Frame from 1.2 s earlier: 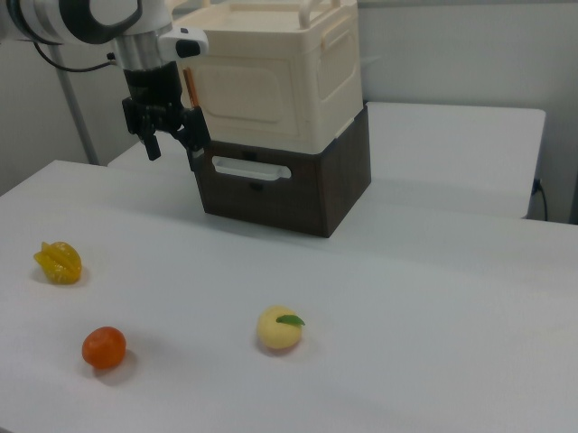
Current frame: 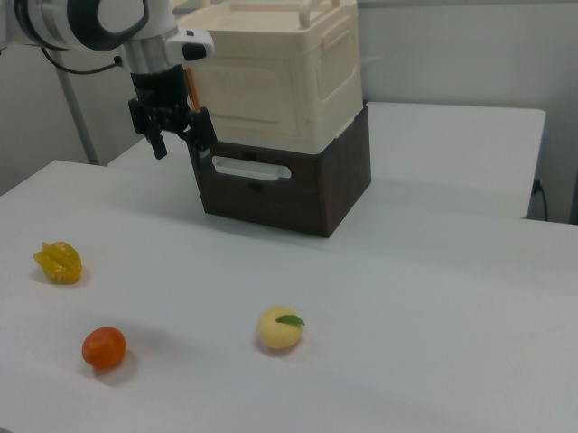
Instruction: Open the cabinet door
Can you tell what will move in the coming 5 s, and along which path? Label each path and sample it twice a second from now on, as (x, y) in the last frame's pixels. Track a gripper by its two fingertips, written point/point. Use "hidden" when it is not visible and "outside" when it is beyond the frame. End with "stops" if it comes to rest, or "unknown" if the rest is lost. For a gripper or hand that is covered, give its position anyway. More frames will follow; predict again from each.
gripper: (203, 167)/(164, 157) (189, 121)/(150, 116) (187, 101)/(152, 98) (196, 90)/(167, 89) (196, 87)/(175, 86) (198, 83)/(180, 83) (198, 83)/(182, 84) (193, 86)/(188, 86) (192, 86)/(187, 86) (186, 91)/(181, 91) (195, 111)/(178, 110)

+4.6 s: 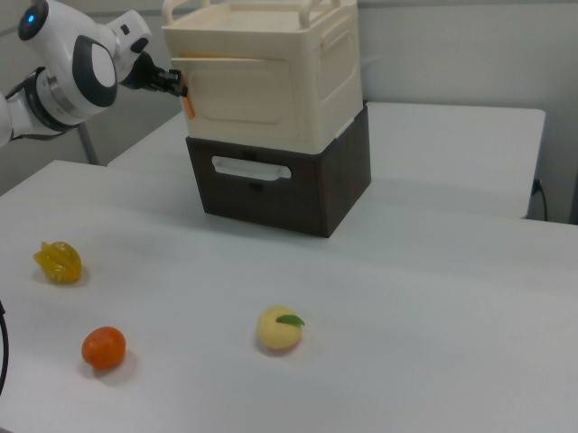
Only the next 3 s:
cream cabinet door with orange handle: (237, 96) (234, 98) (232, 100) (230, 102) (229, 107) (236, 116) (247, 124)
gripper: (186, 92)/(181, 92) (195, 114)/(176, 113) (182, 93)/(154, 89) (169, 49)/(137, 45) (174, 67)/(144, 62) (177, 90)/(149, 86) (184, 136)/(159, 133)

